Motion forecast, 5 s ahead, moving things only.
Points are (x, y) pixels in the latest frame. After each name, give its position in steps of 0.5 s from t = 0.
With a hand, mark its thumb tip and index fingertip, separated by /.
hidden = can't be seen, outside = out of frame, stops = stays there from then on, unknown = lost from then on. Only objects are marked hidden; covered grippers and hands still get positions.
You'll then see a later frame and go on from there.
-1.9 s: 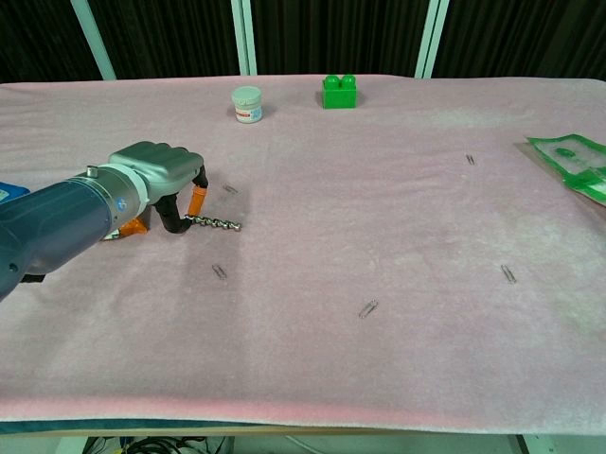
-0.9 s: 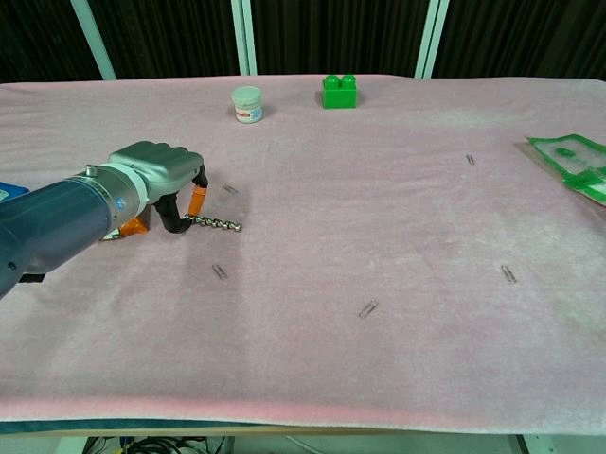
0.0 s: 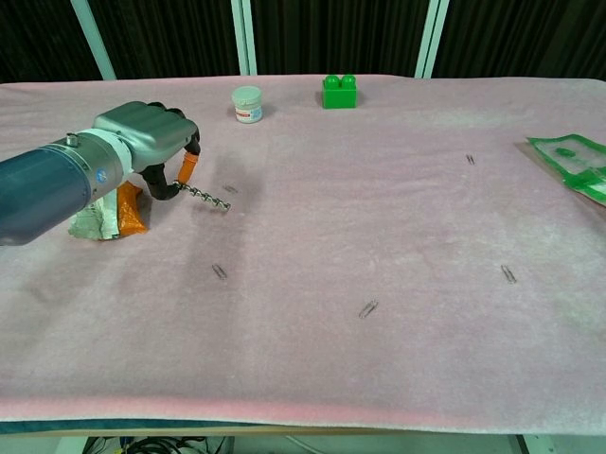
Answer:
silver magnetic bead rod: (203, 196) (193, 166) (211, 161) (214, 166) (210, 156) (185, 171) (188, 212) (201, 245) (194, 247) (199, 228) (238, 194)
metal paper clip: (230, 189) (230, 189) (230, 189) (231, 189) (229, 178) (207, 195) (210, 237) (222, 271) (216, 271) (221, 253) (263, 213)
metal paper clip: (220, 271) (220, 271) (220, 271) (220, 271) (220, 271) (220, 271) (220, 271) (218, 271) (209, 264) (214, 245) (256, 207)
left robot hand: (176, 189)/(182, 182) (168, 155)/(175, 149) (187, 149)/(194, 144) (191, 154)/(197, 148) (185, 143)/(192, 136) (157, 157)/(166, 150) (160, 197)/(168, 191) (174, 230)/(182, 224) (167, 232)/(174, 225) (170, 215)/(178, 208) (209, 184)/(215, 177)

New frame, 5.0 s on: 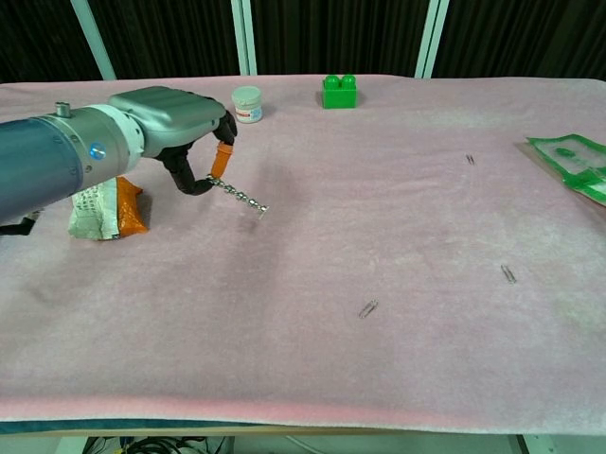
silver magnetic bead rod: (238, 194) (313, 178) (364, 177) (389, 199) (397, 215) (394, 222) stops
metal paper clip: (263, 213) (339, 197) (387, 194) (412, 216) (420, 231) stops
metal paper clip: (256, 207) (330, 191) (380, 190) (405, 211) (417, 222) stops
left robot hand: (209, 184)/(215, 177) (286, 170)/(291, 162) (338, 170)/(341, 162) (362, 193)/(367, 185) (369, 210)/(375, 201) (358, 222)/(372, 193) (304, 133)/(327, 100) (67, 72)/(100, 41) outside outside outside

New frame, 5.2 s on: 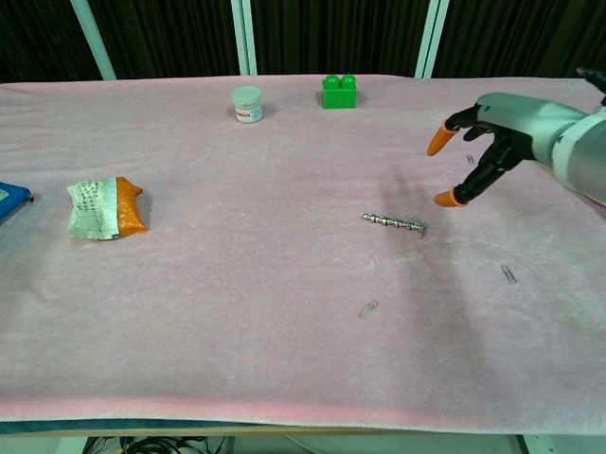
right robot hand: (437, 200)/(431, 152) (375, 198)/(376, 171) (364, 209)/(367, 194) (364, 219)/(368, 206) (364, 223)/(368, 212) (364, 229)/(368, 217) (364, 231)/(367, 219) (365, 231)/(368, 219) (366, 231)/(370, 222) stops

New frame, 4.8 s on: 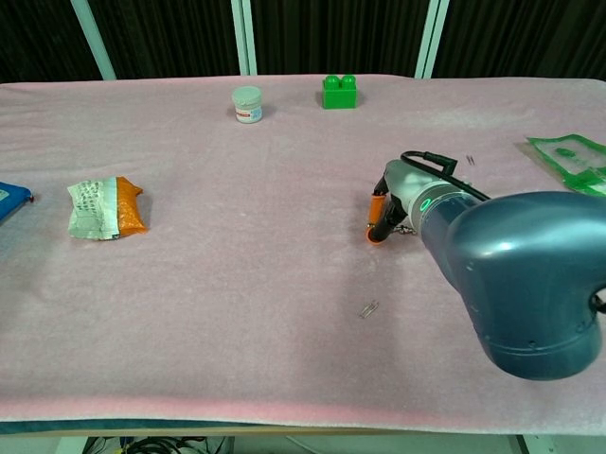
silver magnetic bead rod: (398, 229) (399, 229) (401, 229) (402, 234) (401, 202) (386, 206) (374, 253) (354, 274) (340, 282) (336, 286) (346, 281)
metal paper clip: hidden hidden hidden (431, 243) (430, 219) (411, 233) (396, 281) (373, 304) (359, 311) (357, 314) (366, 308)
metal paper clip: hidden hidden hidden (423, 231) (422, 204) (406, 216) (394, 266) (373, 287) (358, 295) (354, 299) (363, 295)
right robot hand: (369, 233)/(372, 223) (370, 233)/(373, 222) (372, 234)/(375, 223) (373, 236)/(376, 227) (370, 196)/(374, 187) (359, 191)/(364, 183) (347, 238)/(351, 228) (328, 258)/(332, 249) (313, 265)/(318, 257) (311, 270)/(315, 261) (322, 265)/(326, 256)

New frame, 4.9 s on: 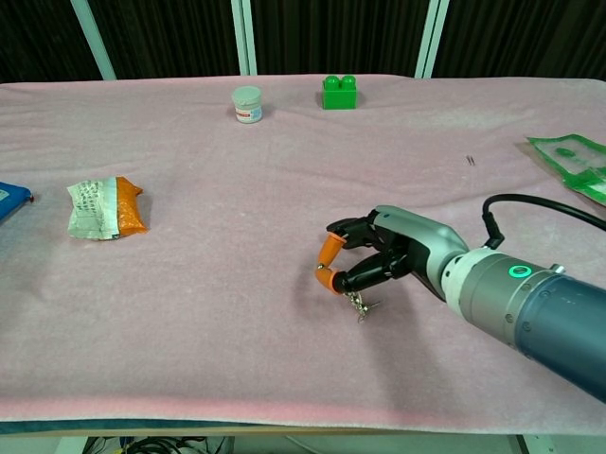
silver magnetic bead rod: (343, 288) (359, 252) (455, 218) (495, 239) (495, 246) (492, 226) (482, 193) (460, 151) (438, 129) (449, 133) (460, 144)
metal paper clip: (363, 315) (379, 280) (474, 242) (512, 265) (511, 270) (506, 251) (495, 219) (472, 174) (450, 151) (459, 156) (469, 166)
metal paper clip: (360, 302) (377, 267) (472, 232) (510, 255) (509, 261) (506, 242) (495, 210) (471, 167) (449, 145) (458, 149) (468, 160)
metal paper clip: (371, 306) (389, 270) (487, 234) (525, 256) (522, 264) (519, 244) (508, 212) (484, 169) (460, 147) (469, 152) (477, 162)
metal paper clip: hidden hidden (508, 274) (508, 274) (508, 273) (508, 251) (499, 217) (475, 174) (451, 151) (460, 157) (470, 166)
right robot hand: (318, 272)/(323, 264) (336, 236)/(340, 226) (433, 203)/(437, 195) (474, 224)/(477, 216) (475, 229)/(478, 221) (472, 209)/(475, 200) (462, 176)/(467, 168) (443, 134)/(447, 126) (423, 111)/(428, 104) (435, 116)/(439, 110) (446, 126)/(451, 121)

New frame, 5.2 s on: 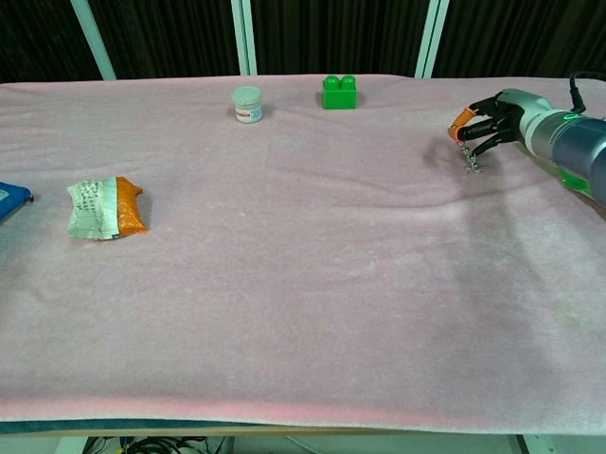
silver magnetic bead rod: (464, 149) (468, 146) (472, 138) (468, 130) (442, 126) (419, 151) (404, 201) (390, 213) (383, 224) (378, 243) (378, 243)
metal paper clip: (472, 170) (475, 167) (478, 160) (473, 150) (449, 150) (429, 175) (419, 223) (409, 230) (408, 234) (413, 251) (413, 251)
metal paper clip: (472, 164) (476, 161) (479, 154) (474, 145) (450, 143) (429, 167) (418, 214) (406, 222) (404, 227) (405, 238) (405, 238)
metal paper clip: (481, 166) (484, 164) (488, 157) (484, 149) (461, 145) (442, 168) (434, 215) (423, 221) (417, 223) (414, 244) (414, 244)
metal paper clip: (474, 169) (476, 166) (477, 159) (472, 148) (444, 145) (422, 170) (414, 218) (405, 227) (404, 232) (408, 246) (408, 246)
metal paper clip: (472, 165) (475, 164) (476, 157) (472, 149) (449, 148) (429, 172) (420, 219) (410, 226) (407, 230) (409, 243) (409, 243)
right robot hand: (451, 131)/(455, 125) (455, 128)/(460, 121) (460, 120)/(465, 113) (457, 112)/(462, 105) (430, 109)/(435, 101) (403, 135)/(406, 127) (384, 188)/(387, 180) (366, 206)/(369, 197) (357, 225)/(359, 214) (355, 255)/(339, 172) (435, 174)/(421, 74)

